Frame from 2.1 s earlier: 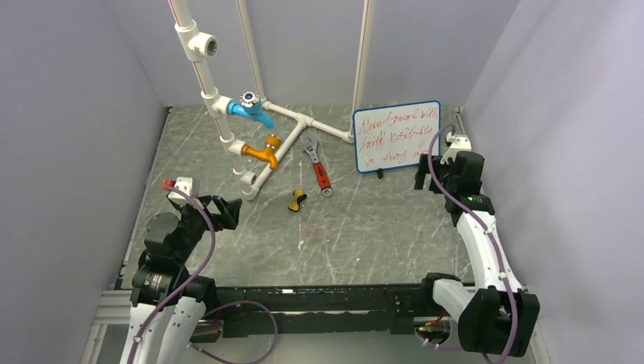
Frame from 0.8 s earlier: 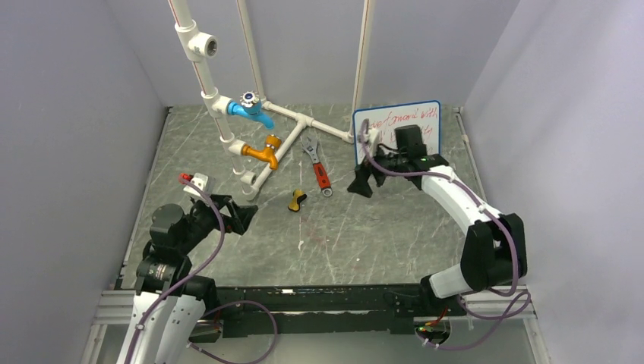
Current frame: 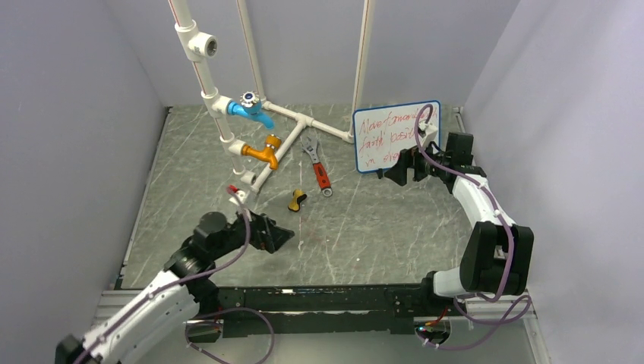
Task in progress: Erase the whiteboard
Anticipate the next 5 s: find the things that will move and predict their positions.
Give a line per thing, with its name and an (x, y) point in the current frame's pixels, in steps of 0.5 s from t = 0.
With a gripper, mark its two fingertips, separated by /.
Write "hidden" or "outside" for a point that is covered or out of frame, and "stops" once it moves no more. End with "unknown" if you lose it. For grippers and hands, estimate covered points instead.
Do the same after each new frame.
yellow and black eraser: (297, 200) hidden hidden hidden hidden (313, 221) (298, 221) (282, 220) stops
robot's left gripper: (274, 222)/(292, 232) (287, 207)/(309, 216) (290, 194)/(305, 200) (294, 200)/(300, 203) (304, 205)/(308, 208) (316, 225)/(319, 229) (291, 203)/(294, 207) (277, 219)/(280, 224) stops
robot's right gripper: (386, 173)/(403, 164) (384, 174)/(402, 165) (387, 175)/(404, 166) (388, 175)/(405, 166) (390, 175)/(407, 166) (414, 170)/(434, 166) (427, 145)/(446, 143) (426, 144)/(442, 145) (420, 147)/(430, 147) (417, 148)/(425, 148) (411, 144)/(416, 145)

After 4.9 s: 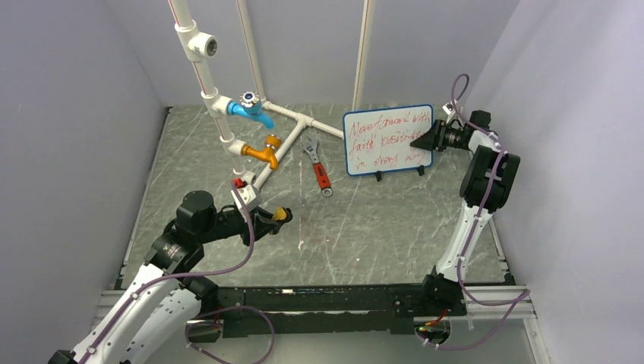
blue-framed whiteboard: (388, 140) (384, 135) (383, 144) (383, 158) (384, 157) (386, 158) (387, 158) (386, 159) (386, 156) stops
wire stand with black feet: (397, 162) (395, 161) (394, 171) (393, 183) (393, 181) (395, 182) (395, 183) (392, 185) (393, 182) stops
robot's right gripper: (411, 144)/(416, 144) (411, 141)/(411, 141) (415, 148)/(416, 148) (412, 168)/(412, 168) (414, 169)/(416, 168) (417, 170)/(423, 167) (423, 166)/(429, 164) (419, 166)/(422, 165) (407, 164)/(407, 164) (415, 157)/(415, 156) (410, 161)/(411, 161)

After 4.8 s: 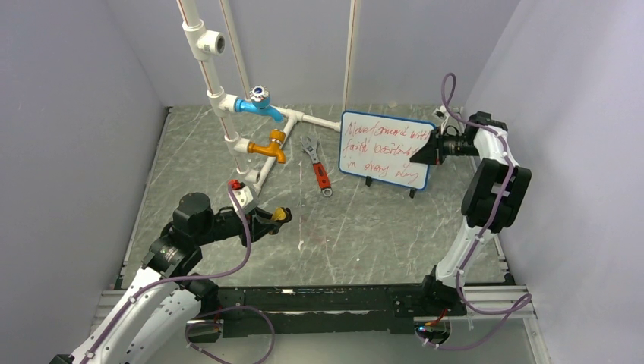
blue-framed whiteboard: (386, 150) (389, 153) (389, 153) (389, 152) (393, 152) (398, 148) (386, 135) (385, 135) (392, 142) (401, 149) (407, 156)
wire stand with black feet: (393, 176) (394, 181) (394, 181) (393, 180) (396, 181) (403, 184) stops
robot's right gripper: (411, 159)/(411, 158) (413, 167)/(415, 167) (425, 174)/(428, 174) (423, 170)/(423, 170) (430, 172)/(430, 172) (434, 162)/(435, 162) (415, 141)/(416, 141) (415, 143)/(415, 143) (420, 155)/(420, 155) (431, 164)/(432, 164) (441, 177)/(442, 177)

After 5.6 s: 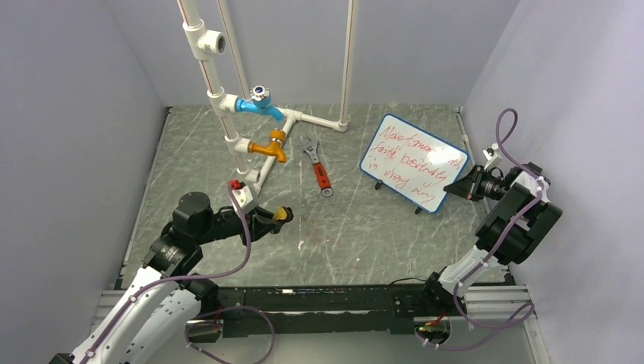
blue-framed whiteboard: (415, 163) (413, 162) (413, 162) (413, 162) (418, 149) (388, 164) (358, 201) (349, 209) (347, 207) stops
yellow and black eraser: (282, 218) (282, 218) (282, 218) (282, 218) (282, 218) (283, 216) (301, 221) (303, 204) (305, 189) (305, 188) (304, 183)
wire stand with black feet: (406, 186) (410, 186) (411, 186) (411, 185) (411, 183) (412, 178) stops
robot's left gripper: (278, 217)/(281, 222) (279, 217)/(281, 222) (279, 217)/(281, 222) (279, 217)/(281, 222) (279, 217)/(281, 222) (279, 216)/(282, 221) (300, 223)/(303, 227) (296, 203)/(301, 206) (299, 192)/(303, 194) (304, 183)/(308, 185) (299, 188)/(304, 190)
robot's right gripper: (446, 188)/(446, 188) (442, 191)/(443, 192) (441, 186)/(443, 188) (437, 177)/(438, 178) (443, 165)/(443, 165) (421, 167)/(421, 167) (387, 210)/(387, 210) (381, 210)/(381, 210) stops

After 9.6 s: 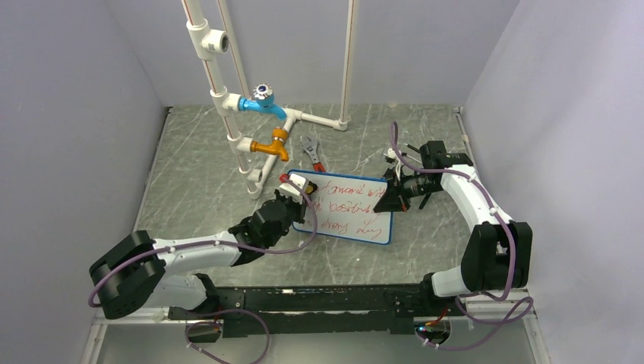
yellow and black eraser: (309, 190) (301, 188) (311, 192) (308, 190) (310, 195) (310, 191) (303, 188) (307, 191) (301, 188) (314, 199) (321, 198)

